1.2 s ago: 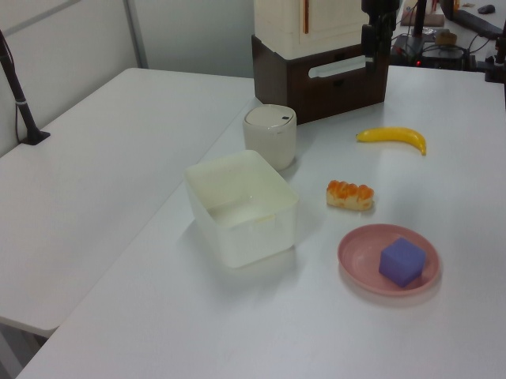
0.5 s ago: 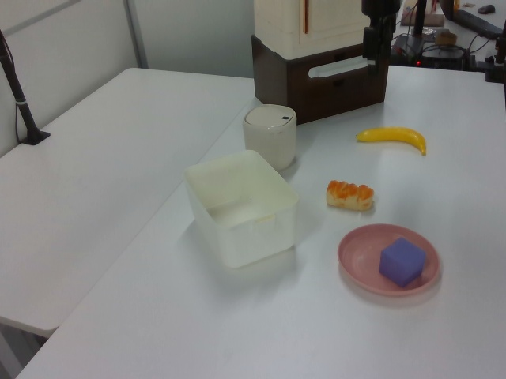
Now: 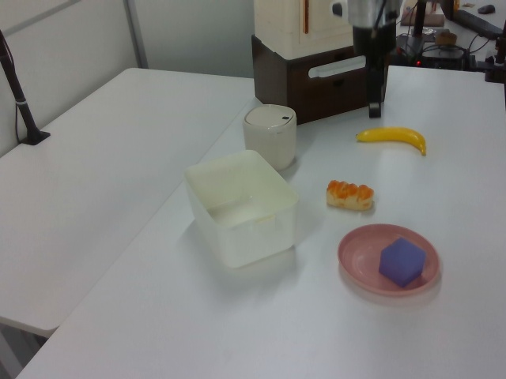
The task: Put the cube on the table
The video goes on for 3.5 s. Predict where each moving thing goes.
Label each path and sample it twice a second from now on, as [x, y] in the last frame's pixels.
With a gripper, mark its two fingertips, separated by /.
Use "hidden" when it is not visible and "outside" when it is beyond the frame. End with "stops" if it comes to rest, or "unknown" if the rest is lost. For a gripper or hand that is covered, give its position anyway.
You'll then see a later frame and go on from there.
purple cube: [402, 262] [402, 262] [402, 263] [398, 261] [382, 233] [366, 170] [357, 157] [352, 163]
gripper: [377, 95]/[375, 116] [393, 164]/[411, 189] [393, 230]/[421, 257] [398, 249]/[417, 267] [383, 226]/[398, 241] [364, 150]/[371, 162] [375, 130]/[380, 146] [366, 103]/[363, 123]

